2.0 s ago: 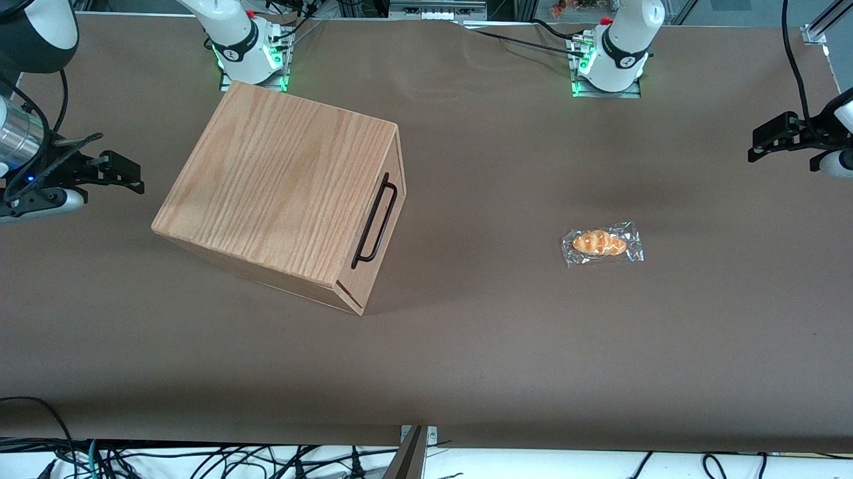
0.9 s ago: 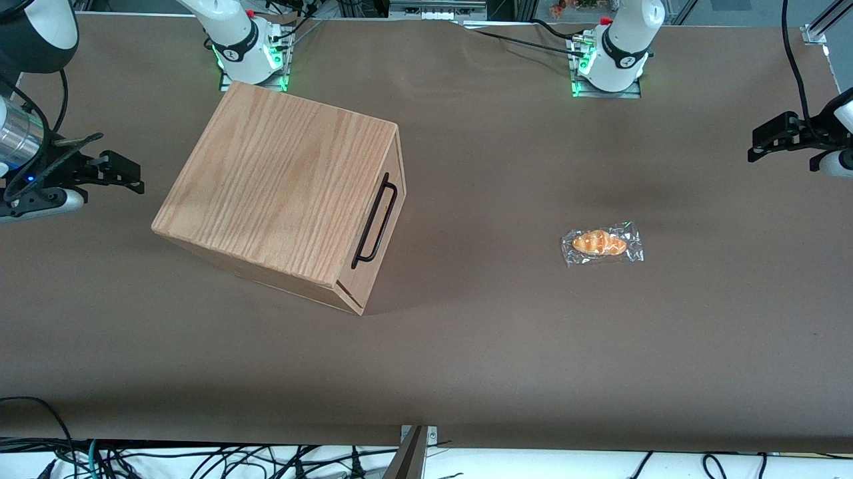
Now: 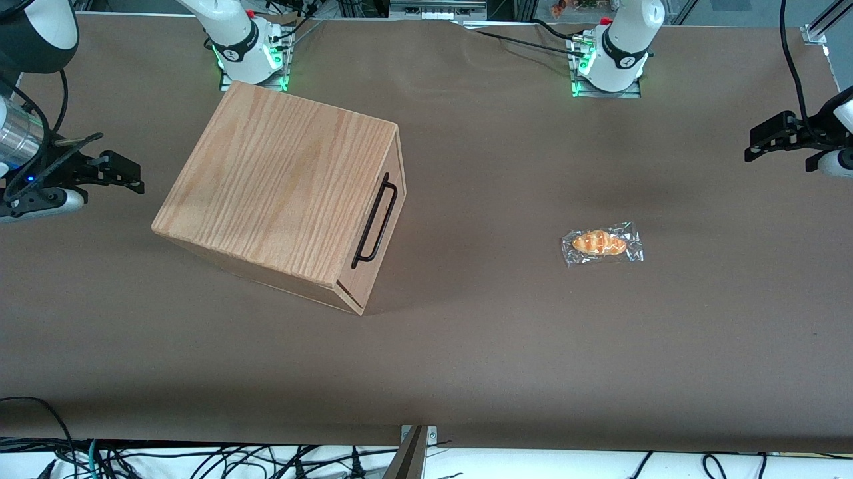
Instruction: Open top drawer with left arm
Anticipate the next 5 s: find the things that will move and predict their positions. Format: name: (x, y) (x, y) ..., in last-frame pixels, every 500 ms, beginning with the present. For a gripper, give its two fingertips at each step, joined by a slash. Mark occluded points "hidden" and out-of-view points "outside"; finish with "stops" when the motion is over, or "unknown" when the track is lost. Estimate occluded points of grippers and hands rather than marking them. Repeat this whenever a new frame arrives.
wooden top drawer with black handle: (304, 200) (304, 200) (304, 200) (304, 200) (304, 200) (304, 200) (304, 200) (313, 202) (325, 206) (338, 210) (354, 215)
gripper: (749, 157)/(806, 165) (711, 154)/(762, 166) (587, 172)/(624, 193) (488, 193)/(523, 215) (451, 208)/(486, 229) (414, 207)/(450, 227) (386, 205)/(423, 223) (380, 206)/(416, 223) (388, 215)/(424, 231) (409, 235)/(446, 249) (425, 248)/(461, 260)

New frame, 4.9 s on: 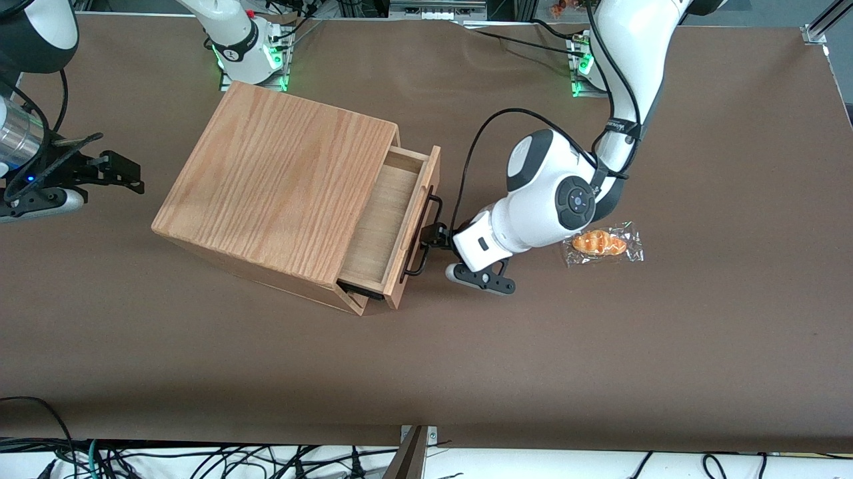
wooden top drawer with black handle: (352, 214) (364, 217) (373, 220) (379, 222) stops
gripper: (421, 245)/(458, 257) (432, 254)/(469, 265) (439, 258)/(475, 269) (446, 264)/(483, 273) (448, 265)/(484, 274) (456, 272)/(493, 281) (481, 275)/(518, 282) (535, 266)/(572, 275) (594, 258)/(637, 269) (675, 243)/(721, 256) (716, 194)/(772, 206)

